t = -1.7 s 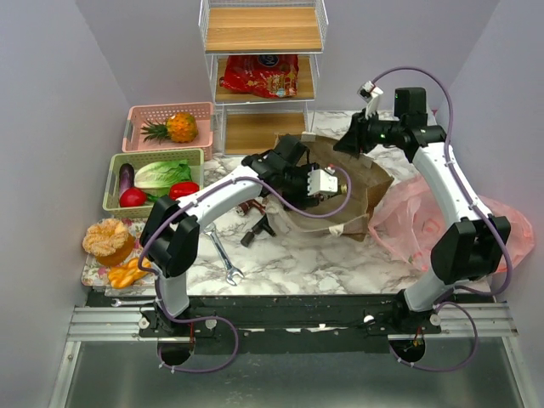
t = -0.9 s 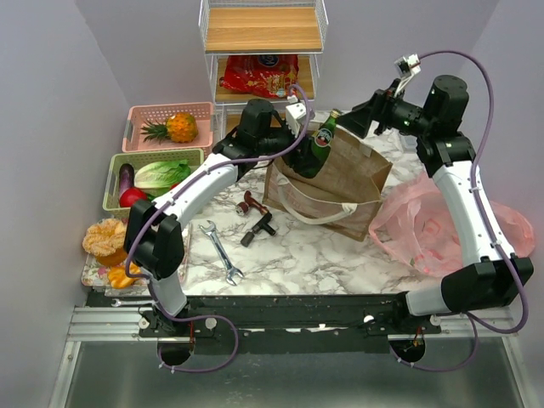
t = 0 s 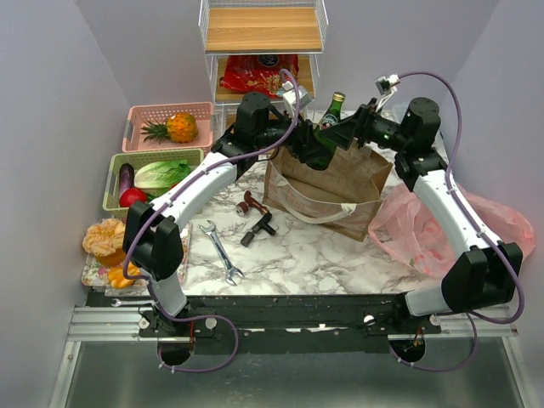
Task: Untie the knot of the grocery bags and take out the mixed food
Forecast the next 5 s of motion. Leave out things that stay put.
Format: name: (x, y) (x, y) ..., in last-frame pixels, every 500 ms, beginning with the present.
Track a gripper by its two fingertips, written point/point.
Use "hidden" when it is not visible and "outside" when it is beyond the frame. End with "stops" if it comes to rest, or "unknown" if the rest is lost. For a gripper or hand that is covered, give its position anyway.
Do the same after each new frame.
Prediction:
green glass bottle: (326, 134) (324, 138) (323, 141) (322, 143) (321, 146) (317, 145) (315, 138) (304, 98) (271, 39) (237, 14) (232, 13)
robot's left gripper: (322, 138)/(332, 150) (323, 137)/(333, 149) (312, 138)/(325, 157) (306, 113)/(319, 131) (318, 109)/(330, 121) (324, 108)/(334, 118) (328, 109)/(332, 113) (314, 49)/(320, 56) outside outside outside
robot's right gripper: (319, 132)/(330, 126) (319, 135)/(327, 130) (316, 149)/(324, 143) (316, 153)/(324, 147) (314, 152)/(322, 143) (309, 147)/(315, 137) (308, 146)/(315, 136) (315, 127)/(330, 107) (316, 125)/(333, 106) (312, 124)/(329, 107) (311, 123)/(328, 106)

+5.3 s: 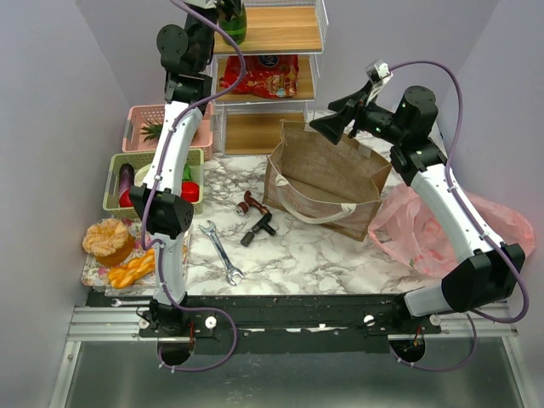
pink plastic bag: (448, 227) (448, 227) (448, 227) (448, 227) (447, 235) (445, 251) (435, 238) (427, 176) (407, 133) (365, 150) (349, 154)
robot's left gripper: outside outside outside (248, 57)/(276, 88) (311, 132)/(320, 169) (303, 137)/(313, 174) (302, 127)/(314, 163) (292, 110)/(309, 143) (323, 79)/(334, 121) (355, 107)/(358, 145) (330, 124)/(330, 127)
robot's right gripper: (311, 122)/(328, 105) (310, 122)/(327, 106) (312, 124)/(331, 108) (371, 146)/(405, 128) (439, 174)/(472, 169) (417, 252)/(444, 243) (419, 247)/(422, 246) (450, 130)/(451, 130) (408, 99)/(408, 98) (328, 130)/(328, 129) (331, 118)/(334, 105)

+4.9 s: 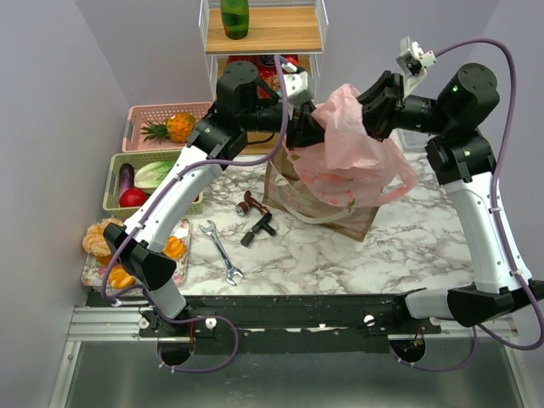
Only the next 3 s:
pink plastic bag: (350, 153) (342, 157) (333, 167) (328, 180) (328, 187) (326, 184) (324, 181)
robot's left gripper: (336, 129)/(337, 134) (323, 105)/(323, 105) (313, 156)/(313, 157) (319, 175)/(319, 177) (321, 166)/(317, 195) (326, 112)/(334, 151) (233, 97)/(259, 121)
robot's right gripper: (329, 121)/(330, 114) (354, 86)/(386, 68) (352, 142)/(381, 130) (368, 136)/(402, 125) (373, 122)/(410, 112) (358, 130)/(390, 117) (340, 147)/(367, 132)

